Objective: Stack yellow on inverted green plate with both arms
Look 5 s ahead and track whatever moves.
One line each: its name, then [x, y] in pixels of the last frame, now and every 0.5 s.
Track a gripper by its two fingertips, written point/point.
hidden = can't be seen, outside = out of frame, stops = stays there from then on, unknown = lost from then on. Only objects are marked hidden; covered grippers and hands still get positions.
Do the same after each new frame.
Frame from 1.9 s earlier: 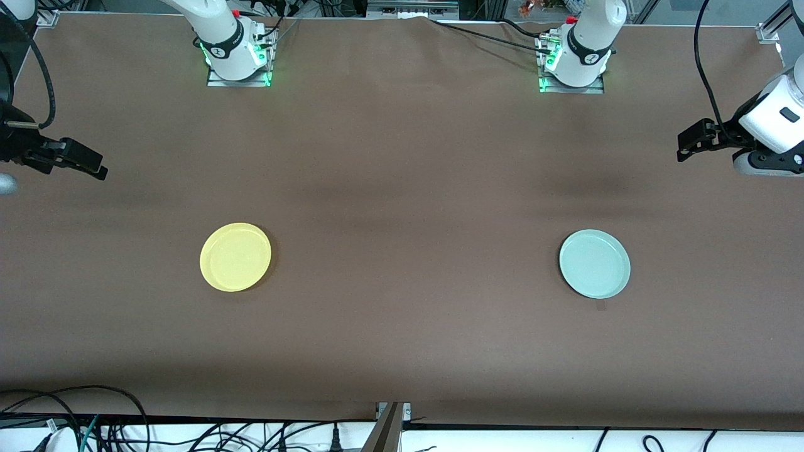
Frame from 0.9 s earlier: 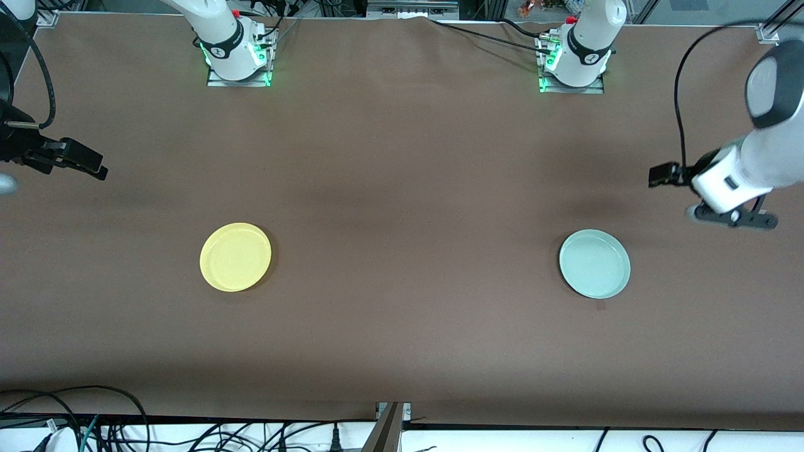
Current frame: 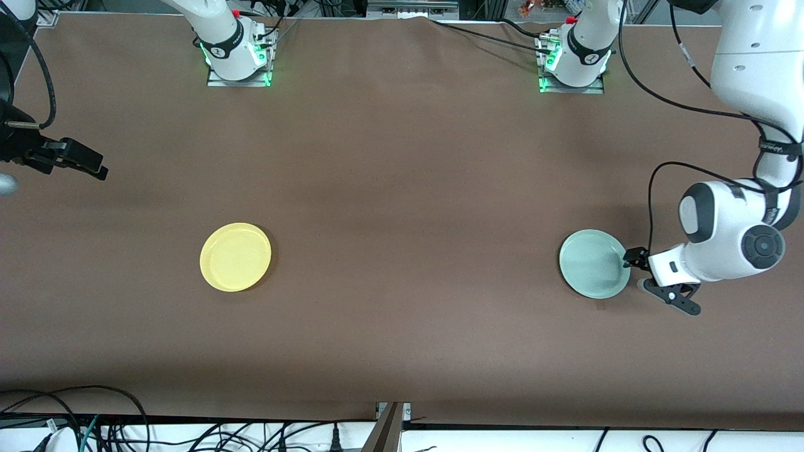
pale green plate: [594, 264] [594, 263] [594, 260] [596, 254] [590, 250] [539, 242] [499, 230] [479, 223] [468, 218] [455, 214] [436, 209]
robot's left gripper: [626, 265]/[658, 283] [619, 268]/[639, 280] [622, 272]/[626, 274] [628, 272]/[629, 273] [622, 271]/[623, 272] [558, 249]/[559, 249] [504, 225]/[505, 226] [498, 217]/[499, 217] [477, 208]/[479, 208] [433, 207]/[448, 209] [420, 212]/[452, 217]
robot's right gripper: [53, 170]/[103, 175] [53, 170]/[103, 175] [54, 170]/[105, 175] [57, 171]/[107, 176] [63, 173]/[113, 178] [63, 173]/[112, 178] [63, 173]/[113, 178] [70, 177]/[119, 181] [100, 218]/[147, 208] [157, 268]/[193, 262] [173, 266]/[203, 263]

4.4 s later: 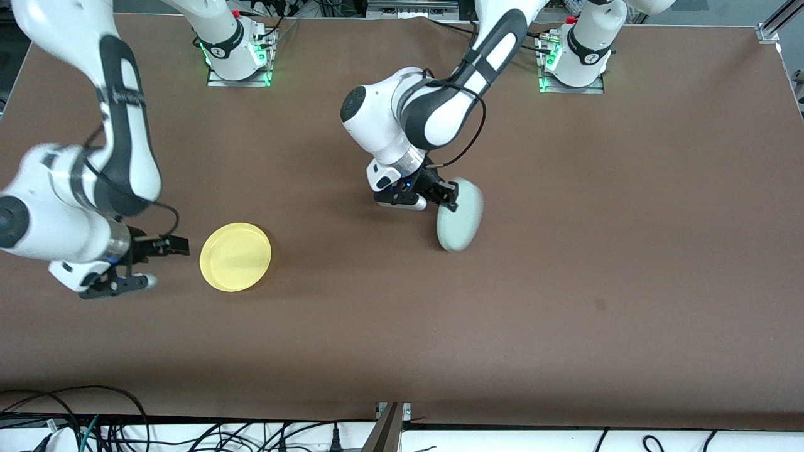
pale green plate: [460, 215] [441, 210] [426, 204] [416, 196] [410, 190] [410, 191] [410, 191] [410, 191] [410, 191] hidden hidden
yellow plate: [235, 257] [235, 257] [235, 257] [235, 257] [235, 257] [235, 257] [240, 260] [289, 254] [369, 229] [406, 205] [410, 194]
robot's left gripper: [444, 206]/[452, 207] [422, 211]/[453, 216] [403, 211]/[436, 216] [374, 190]/[407, 194] [382, 208]/[418, 209] [487, 247]/[529, 238] [623, 225]/[673, 219] [694, 182]/[747, 178] [690, 160]/[741, 157] [702, 164]/[754, 162] [699, 171]/[751, 171]
robot's right gripper: [148, 259]/[187, 253] [170, 268]/[202, 265] [180, 263]/[204, 261] [184, 261]/[206, 260] [189, 261]/[207, 260] [193, 261]/[204, 260] [198, 262]/[199, 261] [243, 255]/[244, 255] [333, 221]/[334, 221] [381, 188]/[382, 188] [377, 184]/[377, 184]

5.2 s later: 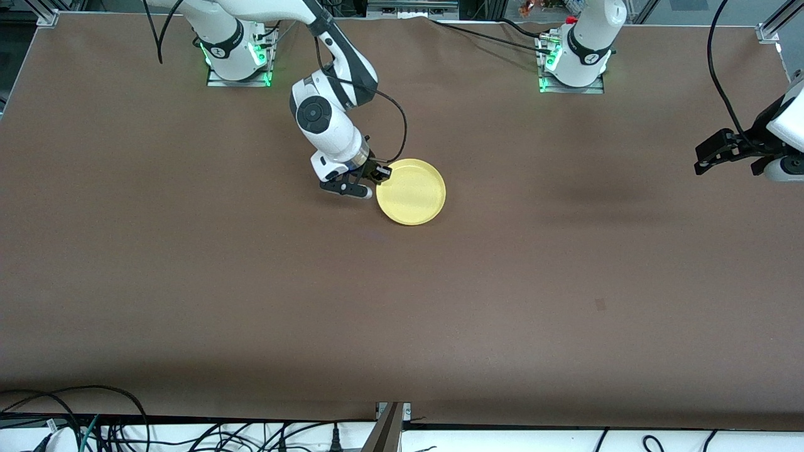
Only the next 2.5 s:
robot's right gripper: [378, 182]/[379, 182] [378, 173]/[378, 173] [375, 172]/[378, 173] [355, 185]/[378, 191] [224, 199]/[261, 208] [131, 167]/[174, 172]

